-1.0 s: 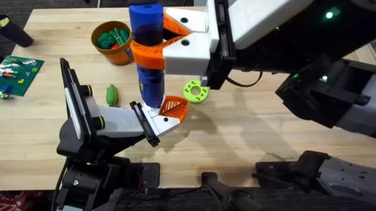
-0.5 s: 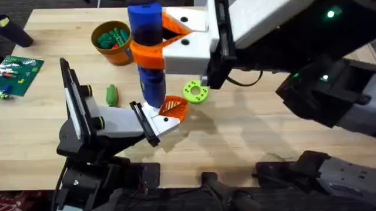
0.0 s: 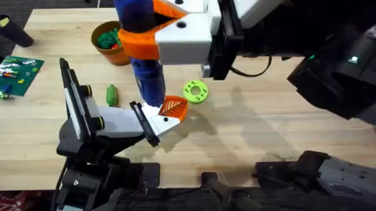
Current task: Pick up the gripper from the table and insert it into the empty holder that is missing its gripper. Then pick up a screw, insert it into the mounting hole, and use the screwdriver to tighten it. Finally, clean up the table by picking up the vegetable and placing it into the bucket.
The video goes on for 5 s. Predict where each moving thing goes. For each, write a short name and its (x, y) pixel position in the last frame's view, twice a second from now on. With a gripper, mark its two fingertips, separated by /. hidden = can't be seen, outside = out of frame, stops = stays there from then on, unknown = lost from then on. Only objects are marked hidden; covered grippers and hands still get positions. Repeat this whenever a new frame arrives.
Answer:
blue electric screwdriver: (144, 45) (144, 50) (144, 50) (142, 52) (142, 52) (141, 52) (140, 54) (140, 54) (135, 37) (142, 17) (161, 25)
right gripper: (119, 35)/(123, 15) (122, 47)/(125, 25) (122, 47)/(125, 25) (120, 49)/(122, 28) (120, 49)/(122, 28) (119, 50)/(121, 29) (117, 51)/(120, 30) (117, 51)/(120, 31) (117, 52)/(119, 31) outside outside

